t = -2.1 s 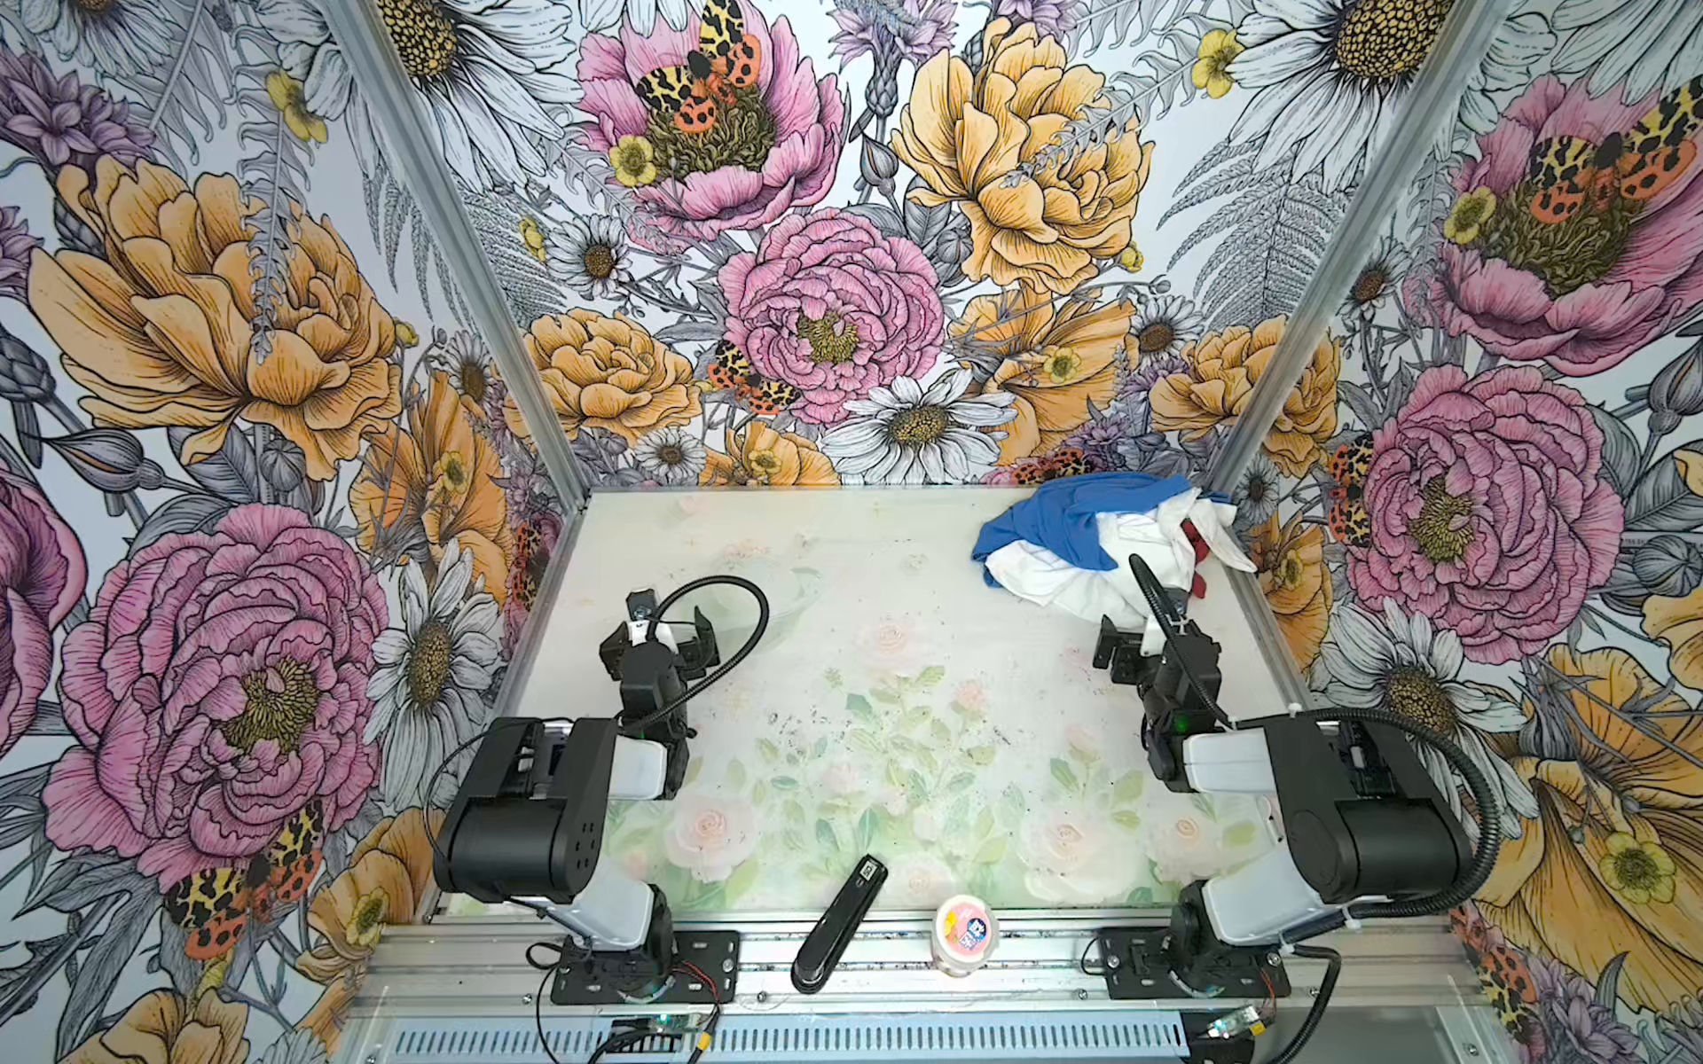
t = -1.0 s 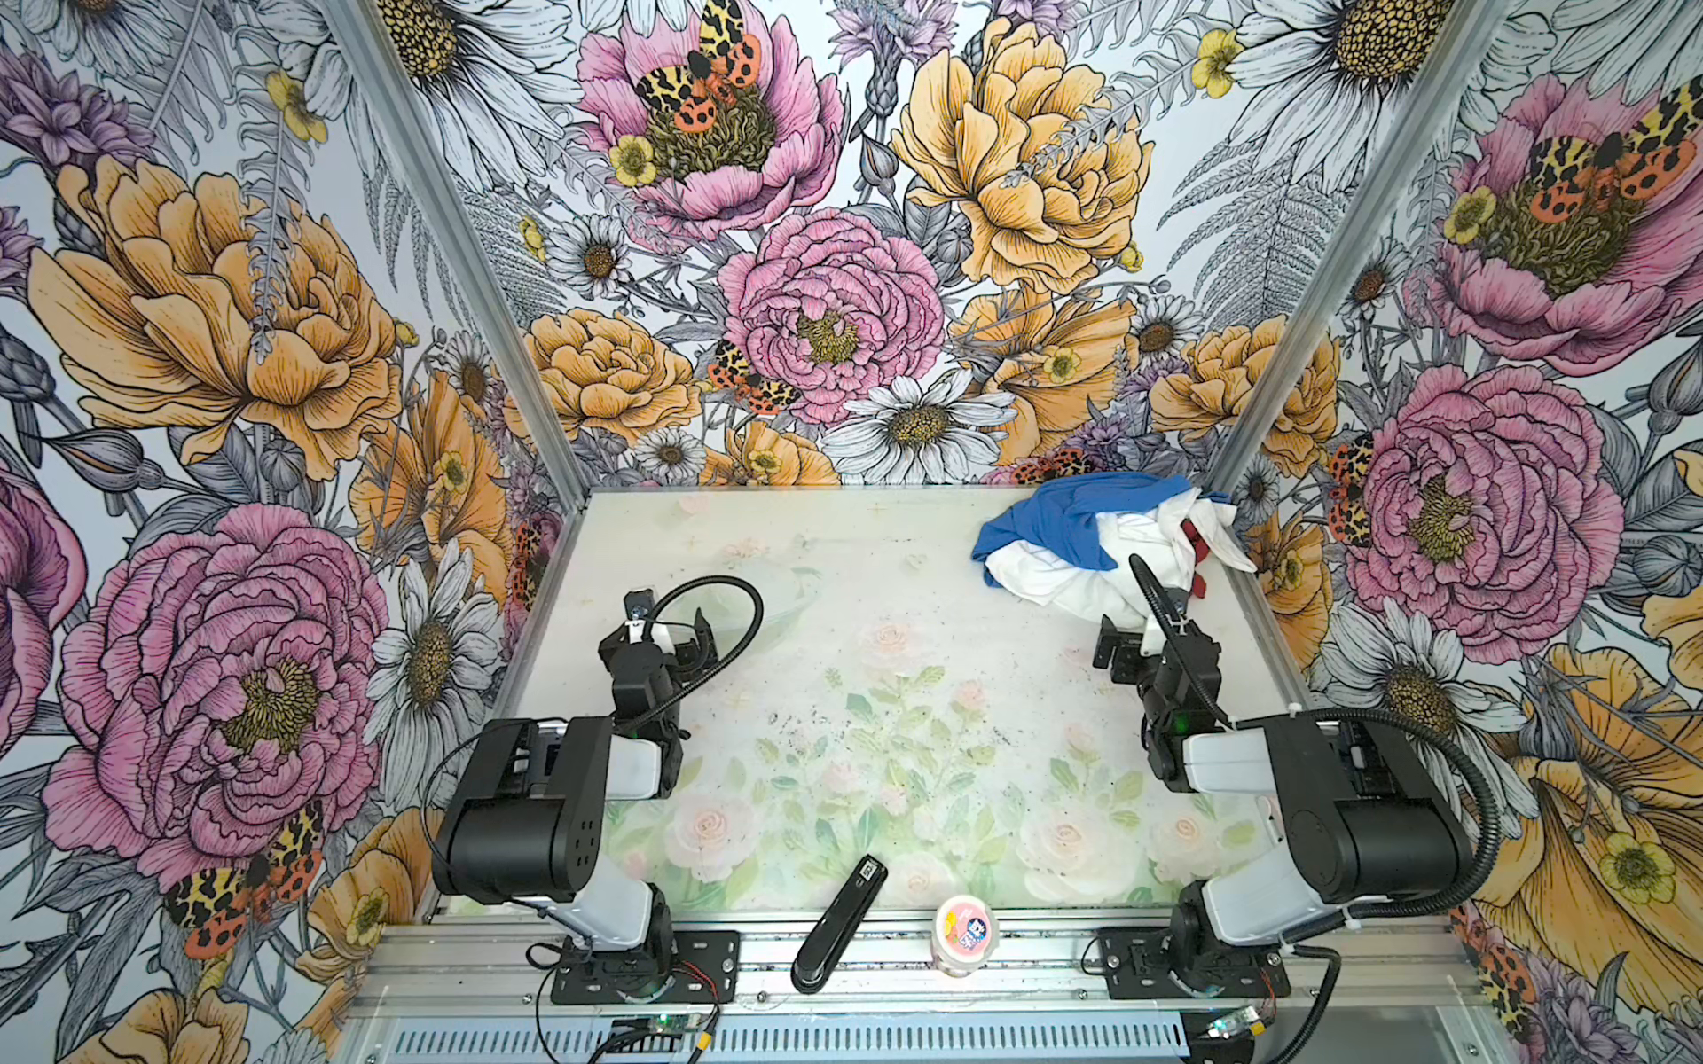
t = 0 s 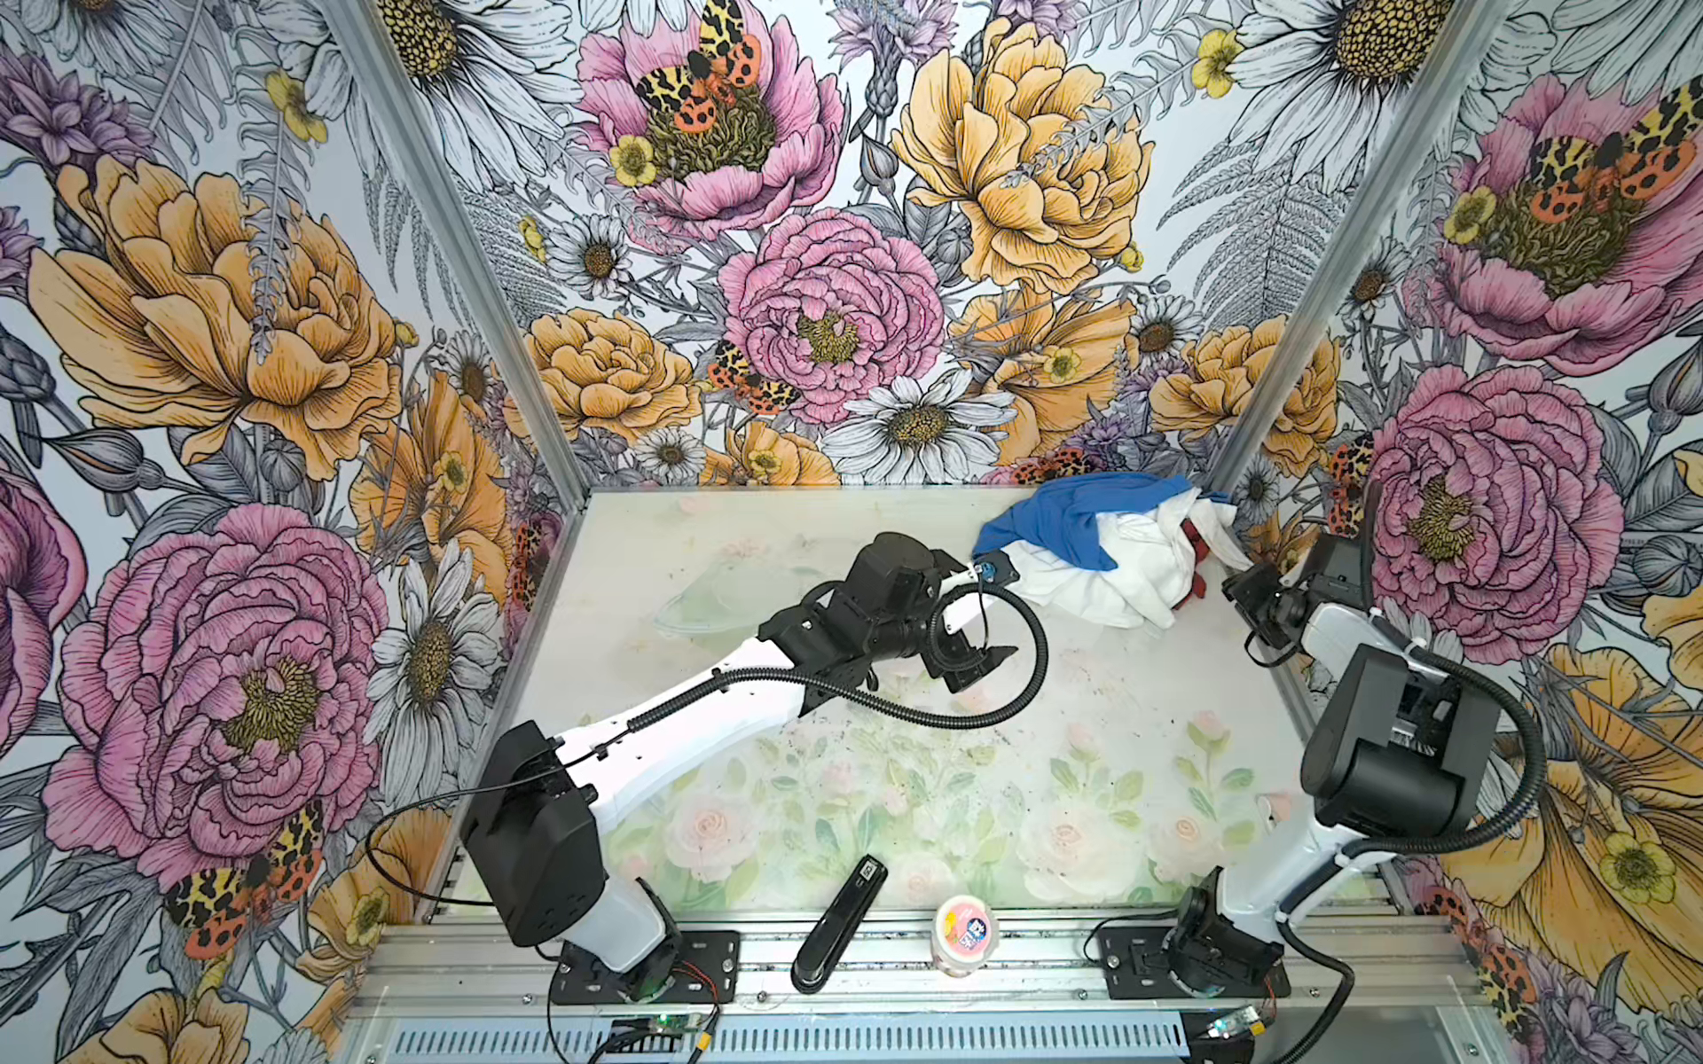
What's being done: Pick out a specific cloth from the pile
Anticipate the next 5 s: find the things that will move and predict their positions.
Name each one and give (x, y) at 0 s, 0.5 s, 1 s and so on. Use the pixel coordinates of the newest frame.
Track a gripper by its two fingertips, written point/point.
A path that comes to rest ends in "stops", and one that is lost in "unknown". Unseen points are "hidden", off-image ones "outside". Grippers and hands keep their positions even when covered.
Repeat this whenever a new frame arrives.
red cloth: (1189, 551) (1189, 551) (1197, 552) (1204, 553) (1197, 539) (1171, 503) (1144, 467) (990, 512) (870, 622) (881, 646) (881, 646)
left gripper: (979, 575)/(1019, 649) (974, 609)/(1009, 676) (971, 609)/(1004, 674) (968, 609)/(1000, 672) (938, 600)/(978, 658) (868, 576)/(927, 628) (797, 552)/(877, 597) (705, 555)/(799, 590) (716, 575)/(780, 585) (814, 583)/(846, 593) (878, 604)/(891, 606)
right gripper: (1221, 580)/(1259, 556) (1211, 580)/(1243, 561) (1218, 564)/(1241, 549) (1225, 547)/(1239, 537) (1224, 475)/(1232, 467) (1209, 321)/(1219, 311) (1195, 166)/(1205, 155) (1027, 154)/(1038, 143) (862, 444)/(868, 434) (993, 652)/(961, 604) (1017, 739)/(995, 700)

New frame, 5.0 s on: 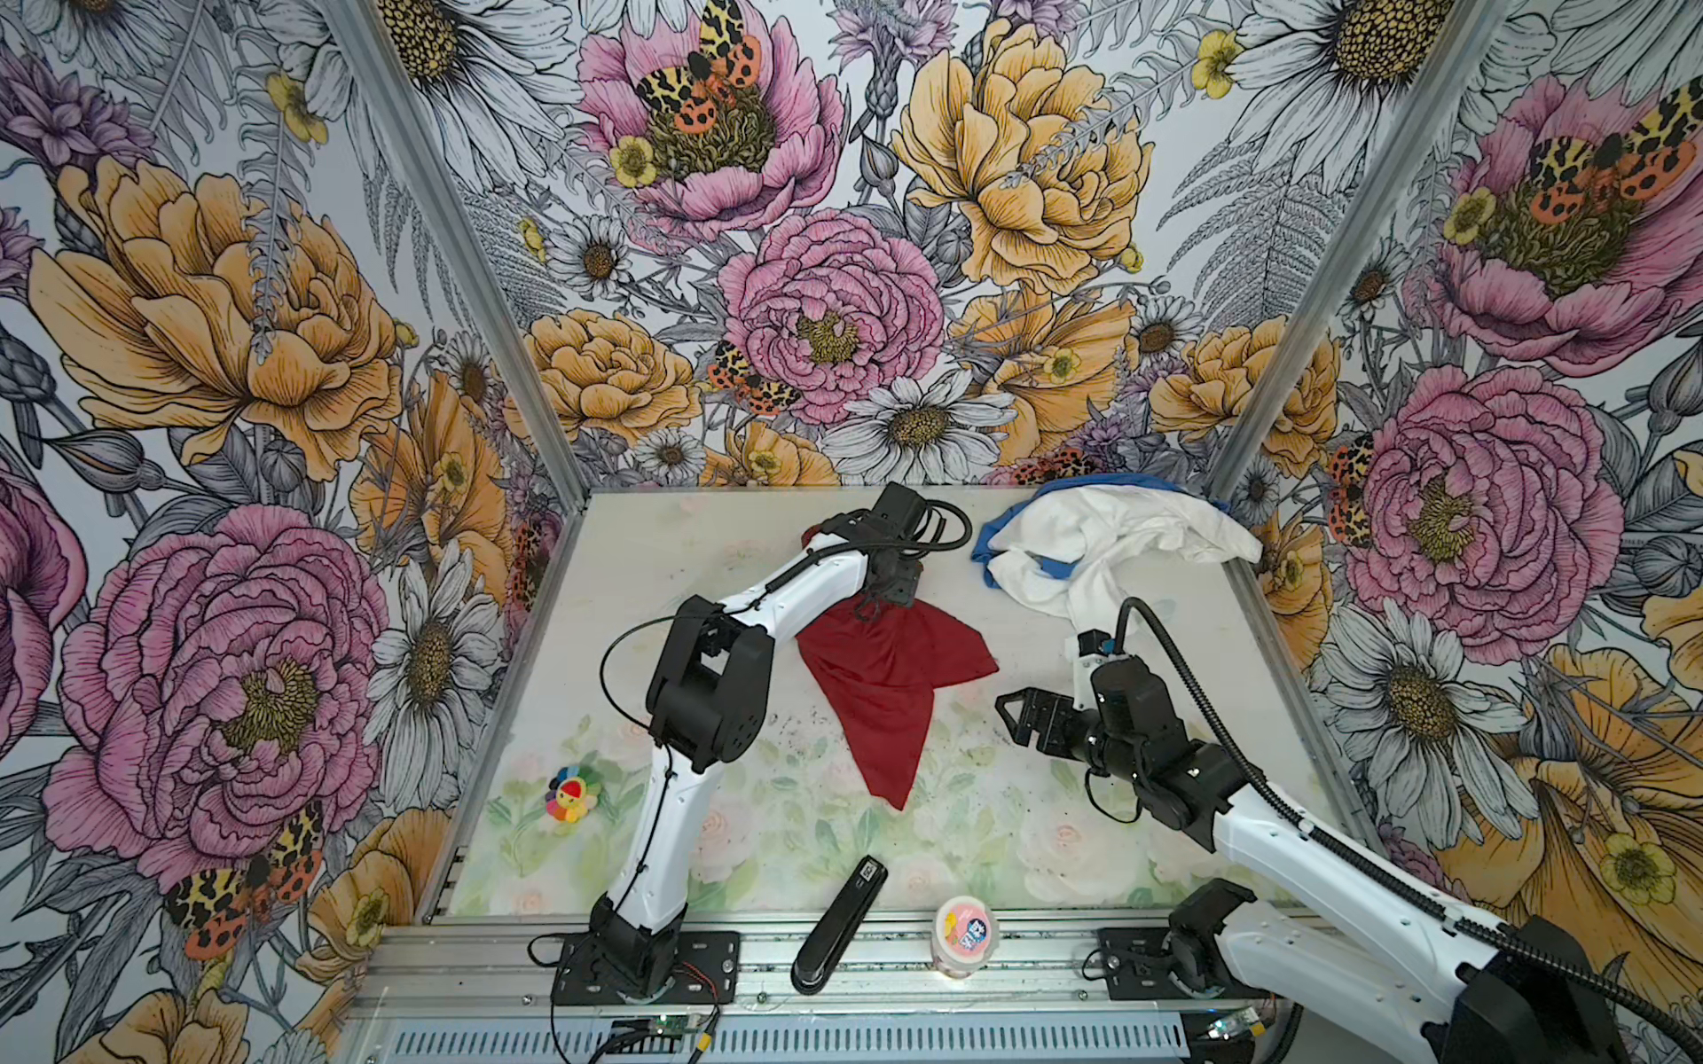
red cloth: (881, 646) (879, 644) (851, 580) (716, 519) (684, 545) (746, 549) (746, 585) (750, 601) (761, 609) stops
left gripper: (878, 604)/(891, 606) (865, 540)/(878, 542) (793, 330)/(806, 332) (655, 202)/(668, 202) (755, 282)/(793, 279) (727, 364)/(748, 363) (656, 453)/(670, 456) (691, 505)/(711, 506) (746, 561)/(779, 559) (687, 633)/(724, 628) (718, 673)/(753, 665)
right gripper: (1017, 739)/(995, 700) (1005, 715)/(980, 673) (990, 700)/(966, 654) (993, 694)/(963, 649) (993, 689)/(963, 641) (985, 689)/(954, 645) (976, 690)/(947, 647) (971, 692)/(942, 649) stops

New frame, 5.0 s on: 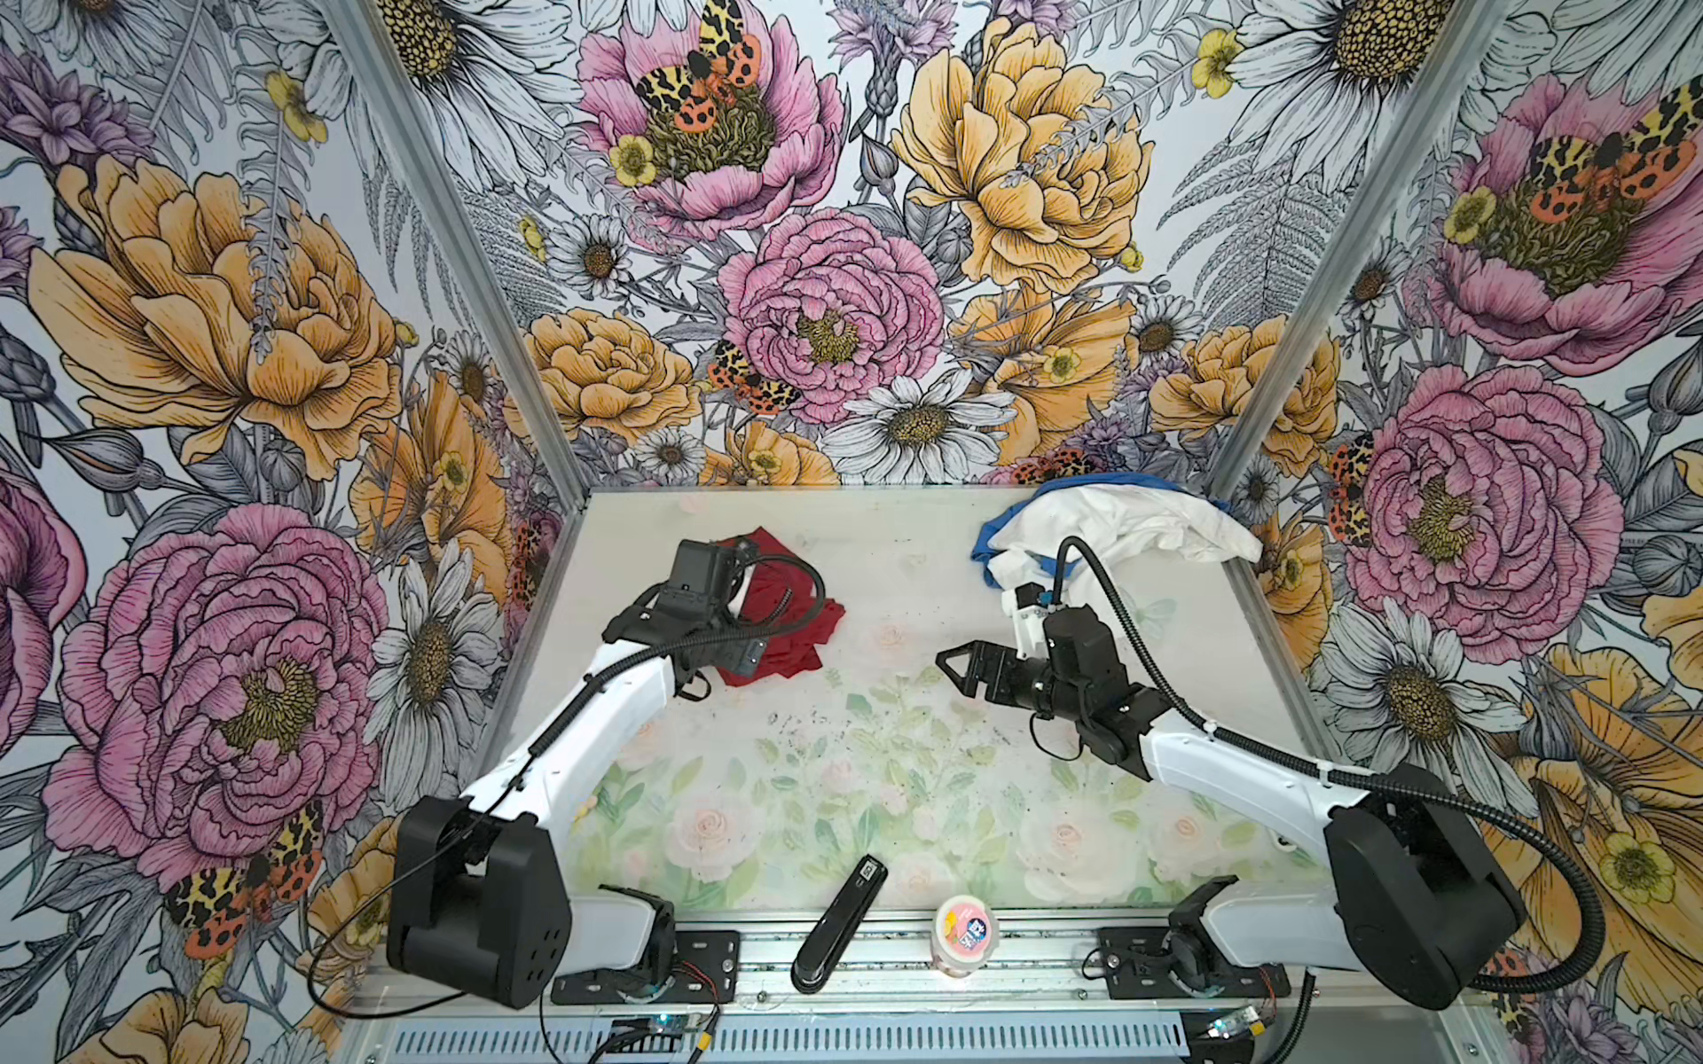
red cloth: (761, 609) (761, 609) (764, 603) (749, 590) (721, 575) (668, 556) (663, 556) (678, 555) (694, 554) stops
left gripper: (718, 673)/(753, 665) (729, 724)/(772, 697) (744, 683)/(771, 668) (727, 635)/(745, 629) (689, 591)/(705, 591) (641, 583)/(657, 580) (641, 577)/(663, 572) (661, 565)/(670, 572) (680, 553)/(677, 572) stops

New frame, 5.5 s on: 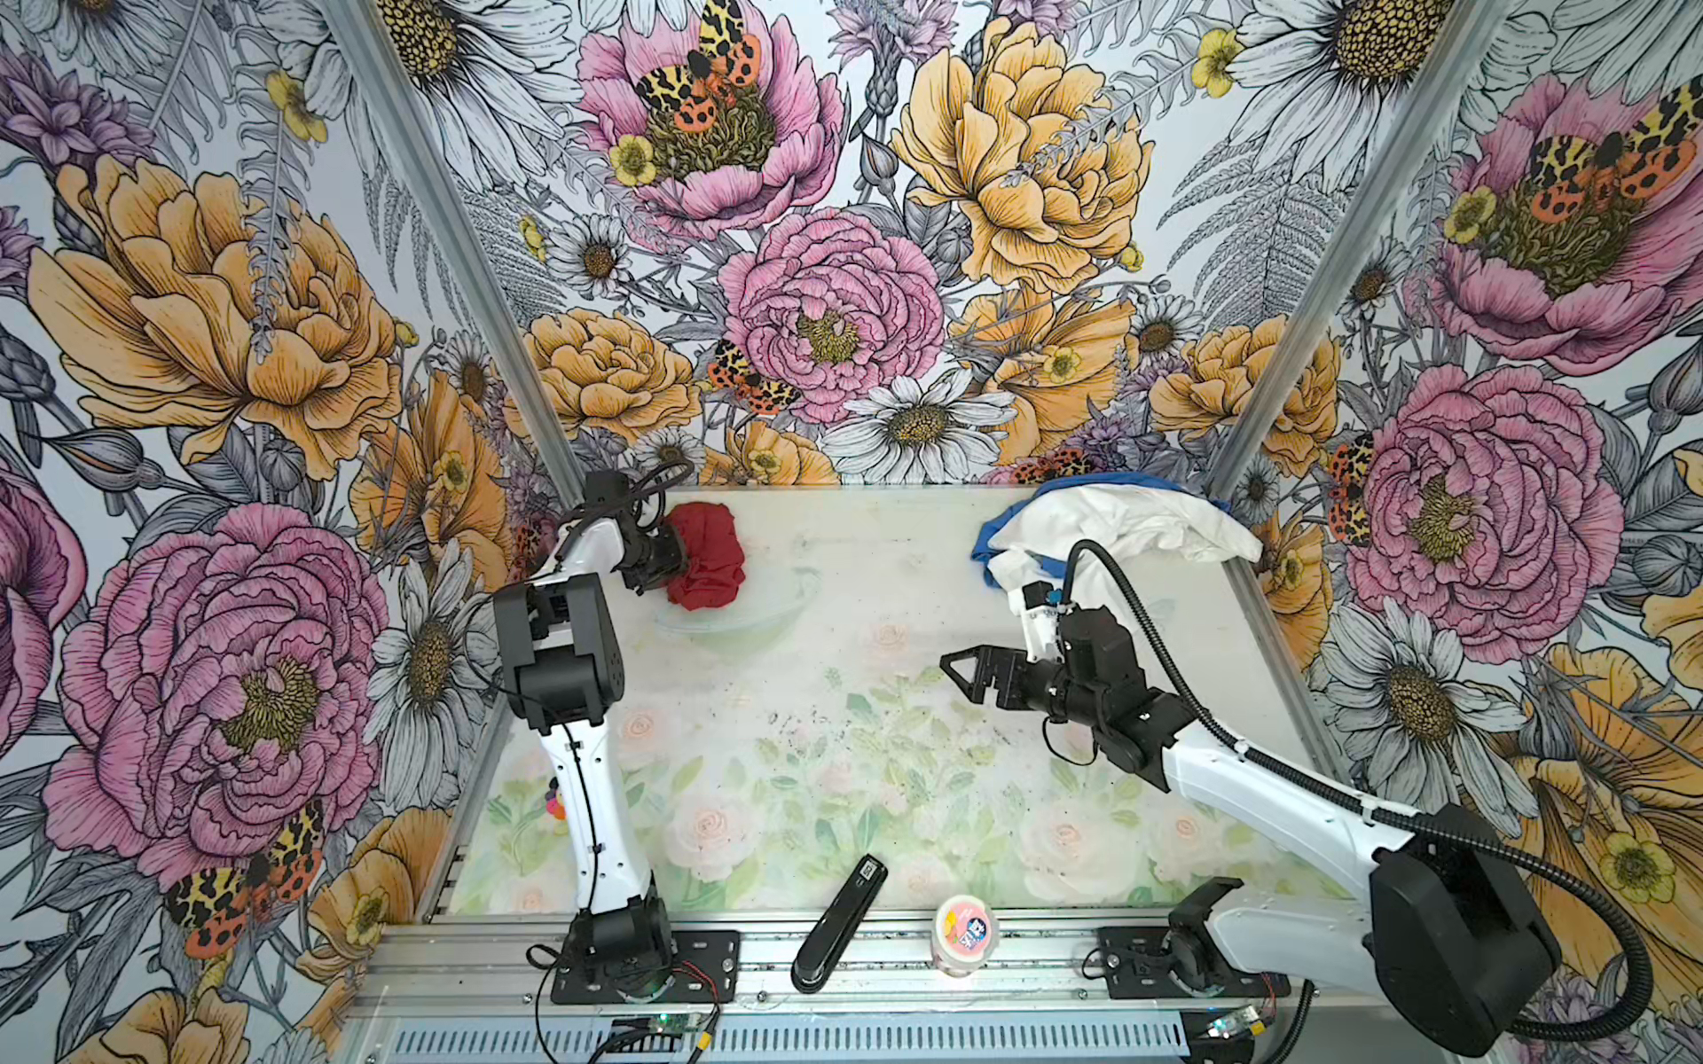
left gripper: (676, 545)/(678, 575) (681, 540)/(670, 567) (672, 541)/(664, 572) (655, 558)/(647, 596) (652, 576)/(642, 605) (632, 572)/(626, 589) (654, 531)/(644, 542) (717, 528)/(700, 542) (734, 529)/(696, 555) (701, 547)/(681, 554) (603, 645)/(684, 623)
right gripper: (974, 702)/(939, 657) (974, 700)/(939, 654) (971, 700)/(936, 655) (968, 700)/(934, 656) (966, 695)/(932, 650) (958, 677)/(924, 633) (961, 685)/(926, 643) (963, 692)/(929, 649) (964, 695)/(930, 650) (995, 677)/(986, 642) (1111, 622)/(1177, 617)

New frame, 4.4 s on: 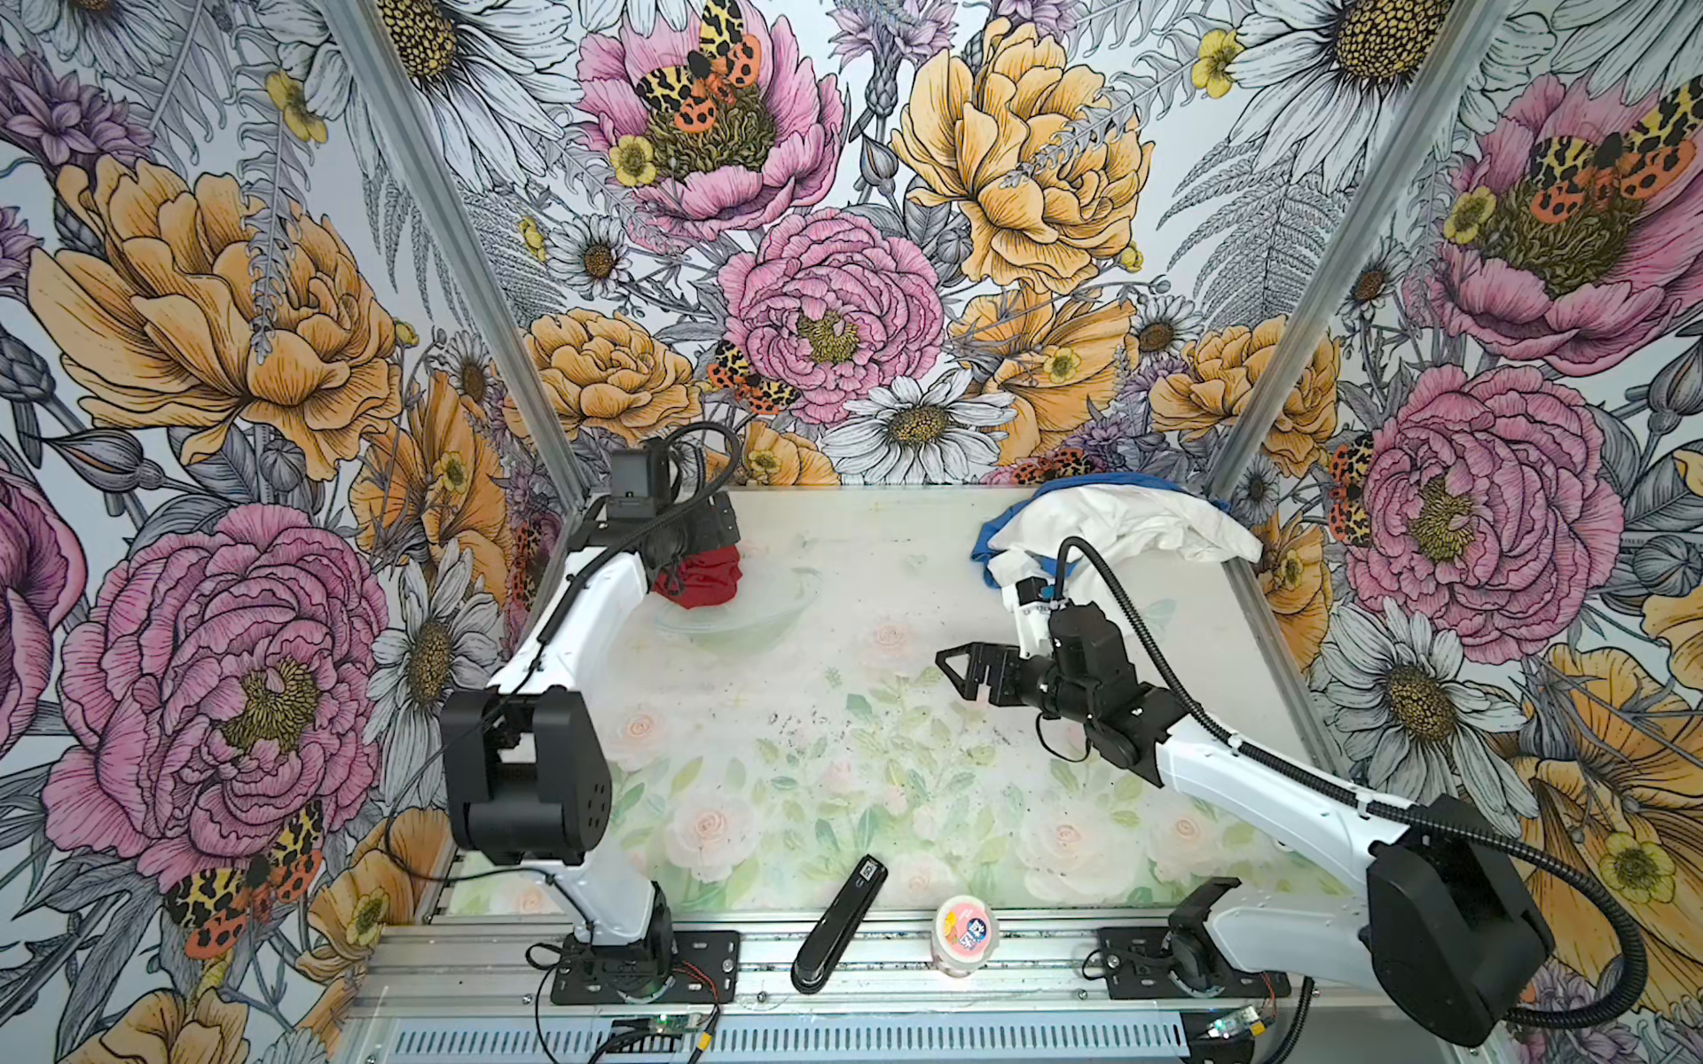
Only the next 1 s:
left gripper: (732, 516)/(681, 532) (601, 649)/(682, 626) (615, 630)/(692, 612)
right gripper: (966, 697)/(934, 654) (1100, 614)/(1167, 607) (1152, 652)/(1219, 654)

